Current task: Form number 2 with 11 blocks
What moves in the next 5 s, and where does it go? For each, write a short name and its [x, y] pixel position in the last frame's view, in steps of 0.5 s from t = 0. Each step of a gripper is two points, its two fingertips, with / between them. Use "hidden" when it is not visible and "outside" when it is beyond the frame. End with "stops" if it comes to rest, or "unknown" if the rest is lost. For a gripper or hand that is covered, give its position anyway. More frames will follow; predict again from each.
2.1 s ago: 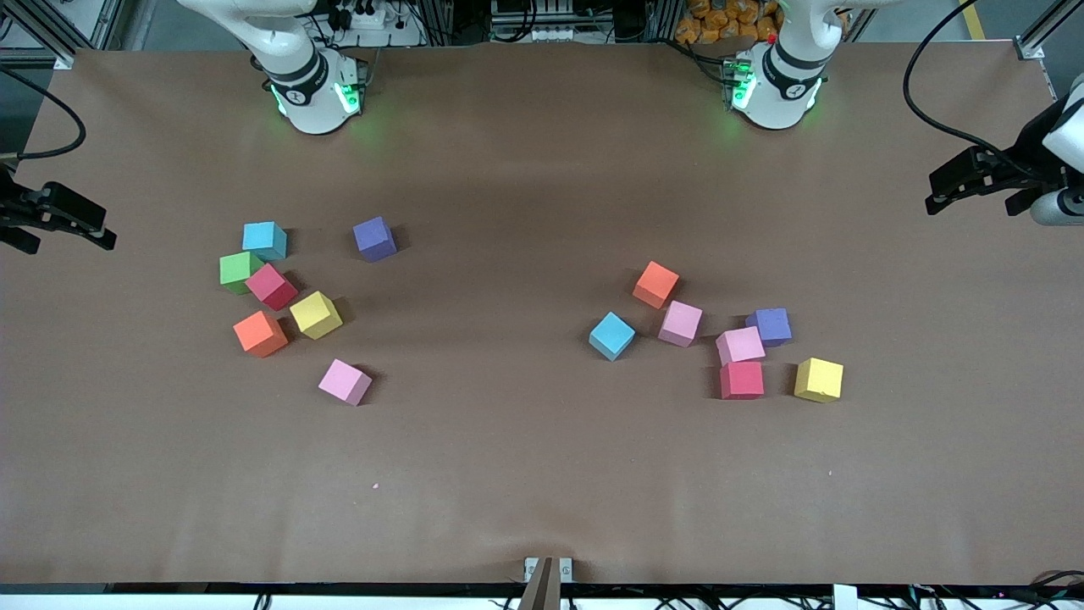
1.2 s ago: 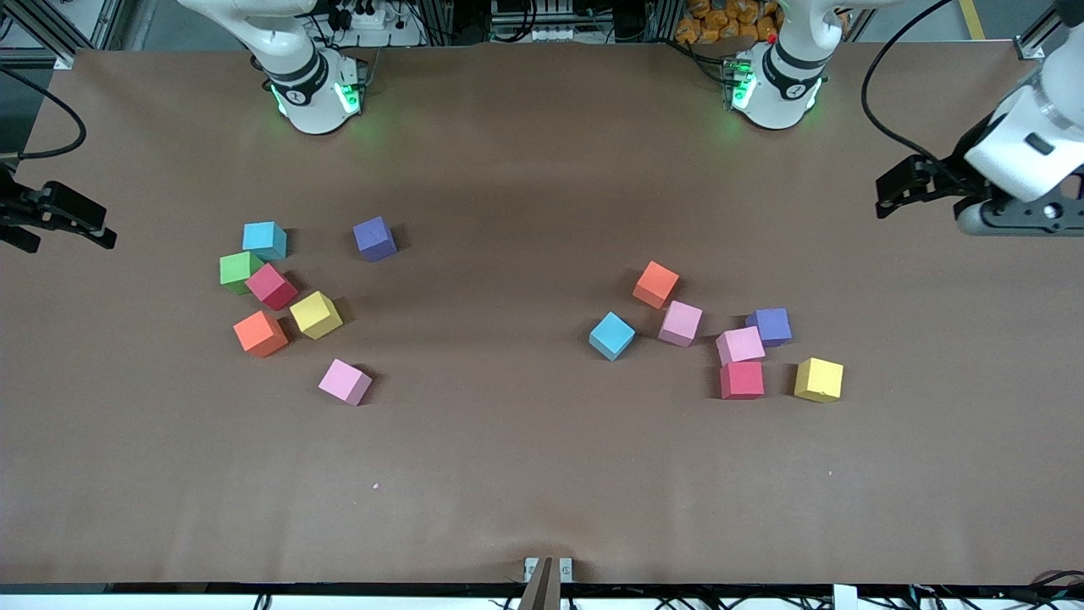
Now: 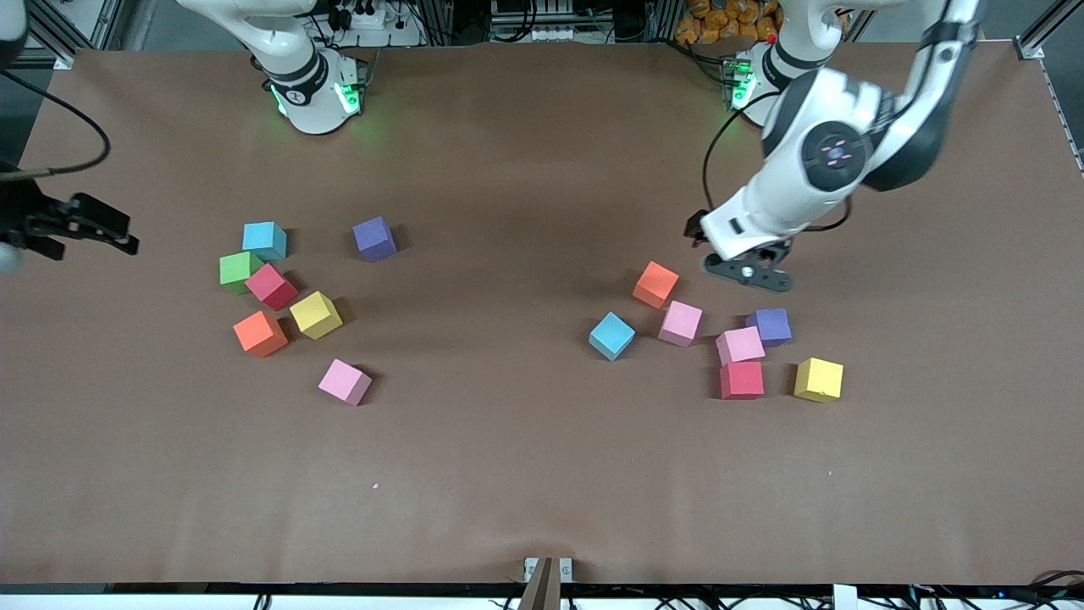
orange cube: [655, 285] [655, 285] [655, 285] [655, 285] [655, 285] hidden hidden hidden hidden hidden [554, 190]
robot's left gripper: [696, 245]/[747, 259] [661, 251]/[706, 267] [649, 254]/[692, 270] [646, 261]/[687, 277] [641, 267]/[682, 283] [636, 269]/[676, 286] [635, 270]/[675, 287] [641, 275]/[667, 286] [614, 262]/[641, 266] [568, 221]/[595, 222] [540, 178]/[566, 179]
robot's right gripper: [68, 254]/[136, 249] [124, 282]/[186, 276] [169, 297]/[226, 290] [206, 301]/[260, 292] [223, 304]/[275, 296] [232, 302]/[284, 293] [237, 299]/[288, 291] [255, 293]/[306, 285] [285, 288]/[333, 282] [305, 297]/[350, 284] [343, 284]/[385, 265]

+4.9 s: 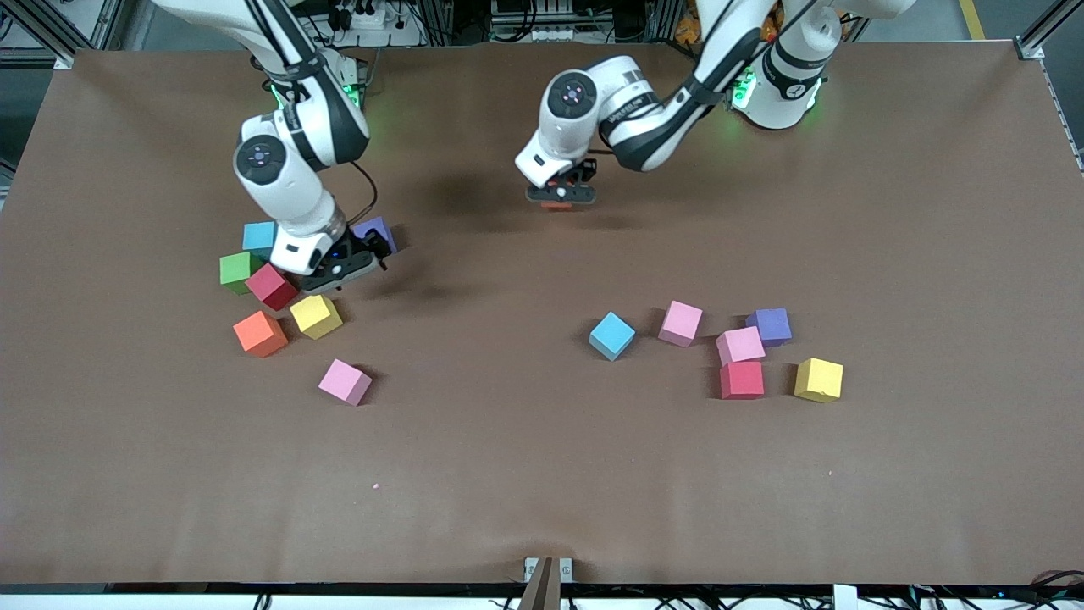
orange cube: [557, 193] [539, 173] [537, 173] [542, 193] [535, 191] stops
purple cube: [374, 237] [374, 237] [374, 237] [374, 237] [378, 241] [379, 242] [383, 242] [388, 242] [415, 232] [465, 204] [487, 200]
robot's left gripper: [543, 184]/[569, 185] [526, 163]/[551, 163] [524, 163]/[549, 164] [528, 186]/[553, 186] [523, 185]/[548, 186] [519, 181]/[552, 183] [520, 187]/[560, 185] [538, 228]/[581, 220] [586, 314]/[627, 294] [607, 363]/[645, 336] [613, 350]/[650, 323]
robot's right gripper: [337, 287]/[379, 269] [347, 271]/[386, 250] [347, 260]/[385, 240] [350, 259]/[388, 238] [351, 254]/[388, 233] [351, 252]/[388, 231] [355, 250]/[390, 229] [369, 246]/[391, 231] [400, 240]/[416, 219] [454, 217]/[460, 194] [480, 212]/[483, 188]

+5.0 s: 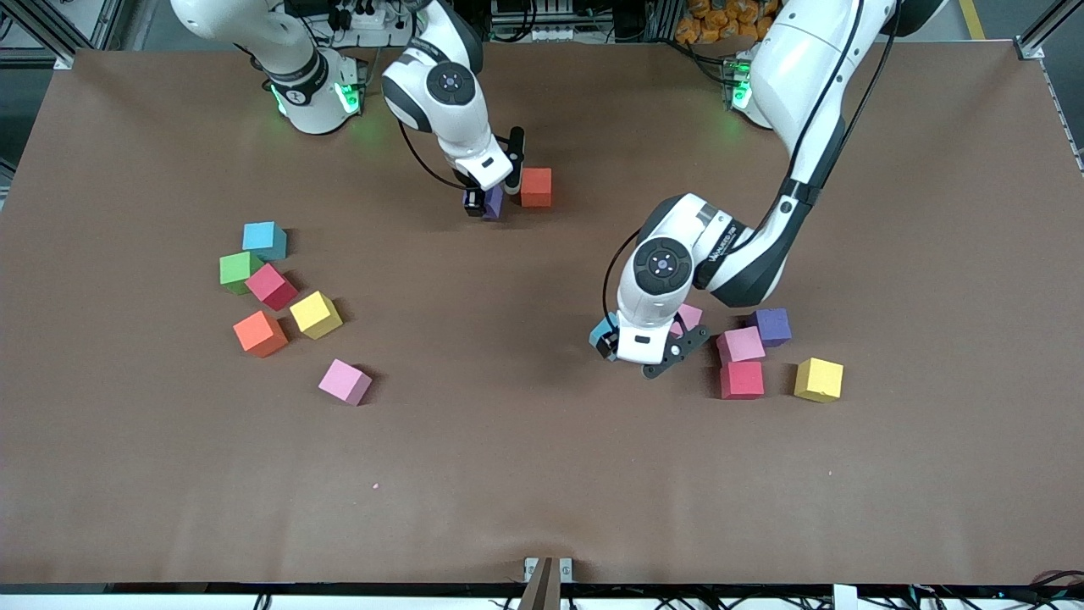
light blue cube: [611, 336] [611, 336] [611, 336] [611, 336] [611, 336] [611, 336] [614, 322] [617, 308] [619, 290] [611, 257] [604, 224]
robot's left gripper: [614, 349]/[651, 322] [610, 343]/[646, 314] [606, 343]/[640, 314] [600, 349]/[634, 320] [600, 349]/[633, 321] [601, 347]/[631, 322] [608, 350]/[629, 331] [617, 340]/[639, 323] [610, 297]/[636, 289] [602, 249]/[629, 258] [585, 209]/[605, 226]
robot's right gripper: [480, 212]/[483, 189] [498, 207]/[499, 184] [502, 205]/[502, 182] [502, 204]/[502, 181] [503, 201]/[503, 178] [503, 201]/[504, 179] [505, 206]/[507, 171] [501, 197]/[503, 160] [438, 218]/[454, 177] [353, 282]/[383, 244] [317, 347]/[344, 306]

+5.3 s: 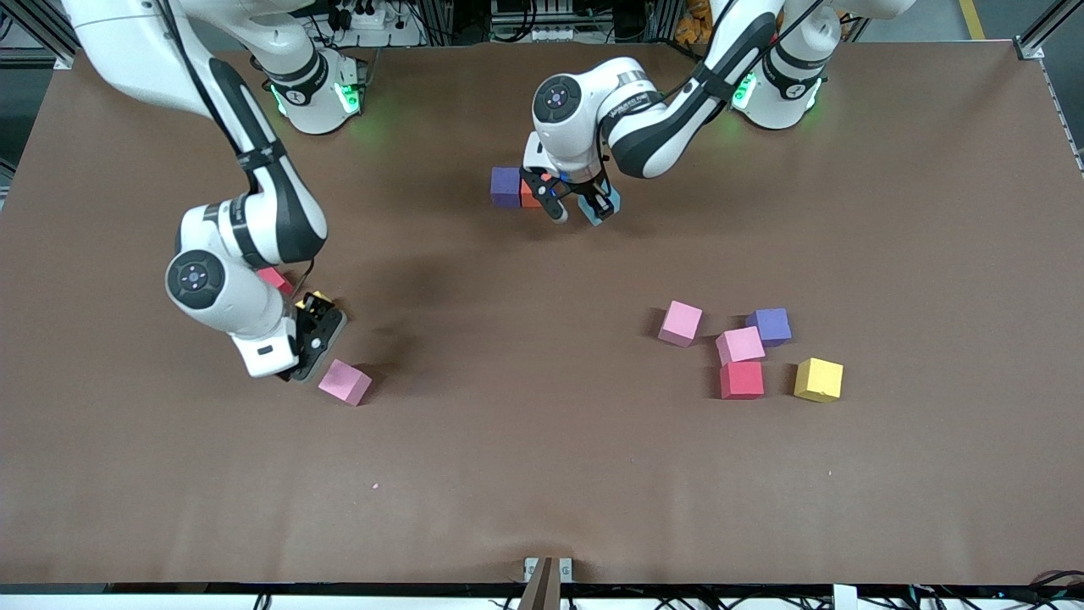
light blue cube: [600, 203] [593, 193] [588, 191] [583, 190] [578, 188] [574, 187] [571, 188] stops
pink cube: [345, 381] [345, 381] [345, 381] [346, 382] [347, 384] [347, 385] [348, 387] [358, 385] [383, 378] [403, 370] [420, 359]
robot's left gripper: [586, 194]/[601, 213] [582, 185]/[590, 207] [580, 183]/[584, 205] [581, 180]/[582, 202] [574, 178]/[573, 200] [568, 176]/[567, 198] [565, 178]/[564, 201] [561, 179]/[560, 201] [559, 176]/[558, 203] [563, 170]/[563, 207] [573, 175]/[575, 214]
robot's right gripper: [302, 369]/[328, 327] [316, 386]/[340, 344] [322, 390]/[345, 349] [319, 397]/[343, 355] [325, 400]/[348, 359] [335, 405]/[357, 365] [338, 405]/[359, 367] [342, 406]/[357, 380] [356, 396]/[376, 371] [387, 384]/[408, 362] [412, 370]/[436, 351]

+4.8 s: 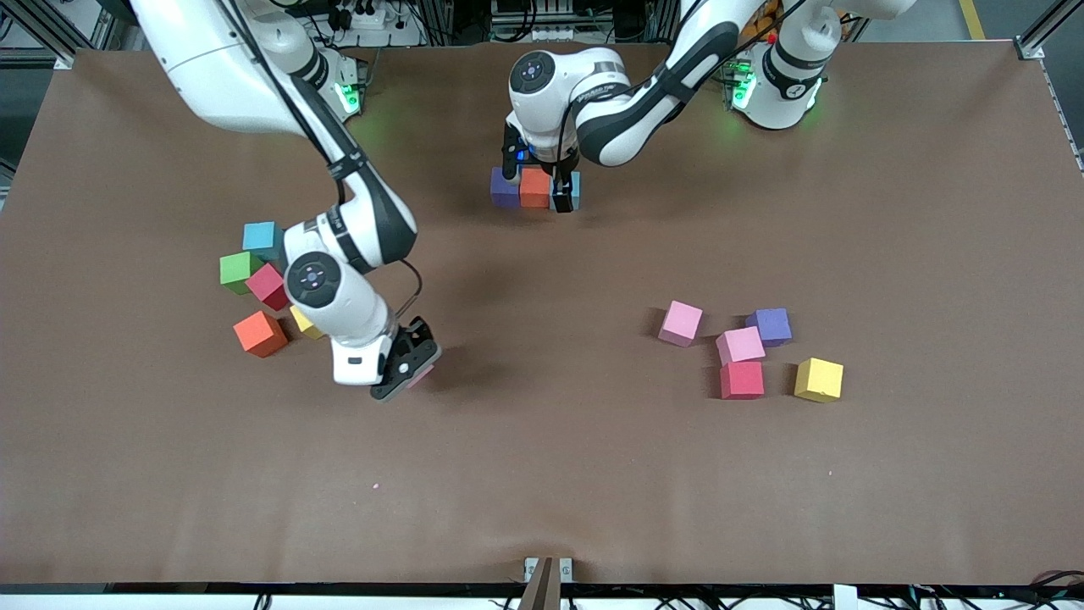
pink cube: [413, 364] [432, 351] hidden hidden [571, 237] [568, 235] [562, 233] [565, 224] stops
robot's left gripper: [568, 171]/[569, 209] [592, 195]/[602, 234] [643, 243]/[670, 283] [685, 279]/[725, 314] [687, 289]/[736, 310] [673, 295]/[721, 309] [669, 302]/[715, 315] [663, 308]/[707, 321] stops
robot's right gripper: [399, 377]/[423, 357] [417, 362]/[443, 345] [444, 320]/[473, 310] [501, 274]/[529, 266] [552, 244]/[580, 239] [557, 237]/[584, 239] [547, 237]/[574, 239] [552, 229]/[578, 231] stops

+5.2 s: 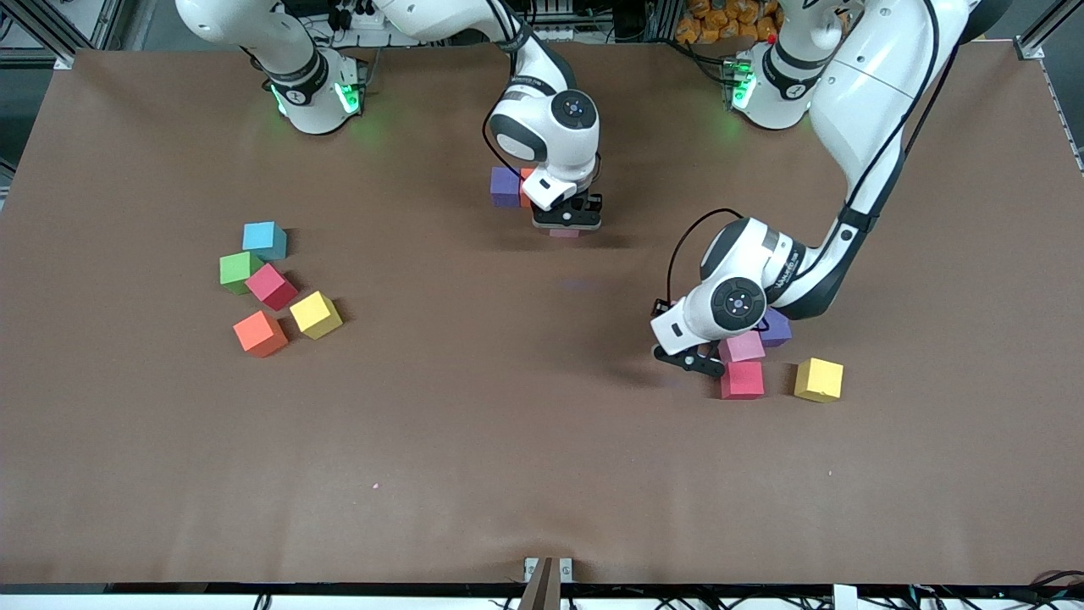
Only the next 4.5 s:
pink cube: hidden hidden hidden hidden hidden [591, 274] [581, 267] [571, 260] [568, 257] [564, 254]
robot's left gripper: [664, 317]/[699, 327] [666, 321]/[693, 327] [664, 326]/[691, 330] [647, 320]/[675, 323] [600, 293]/[627, 294] [570, 267]/[596, 268] [559, 254]/[585, 256] [552, 244]/[577, 247] stops
robot's right gripper: [551, 224]/[577, 225] [549, 223]/[575, 224] [542, 222]/[582, 223] [516, 209]/[562, 212] [405, 268]/[456, 264] [306, 323]/[355, 311] [302, 332]/[345, 312] [284, 330]/[326, 310] [291, 327]/[331, 306] [302, 324]/[341, 303]

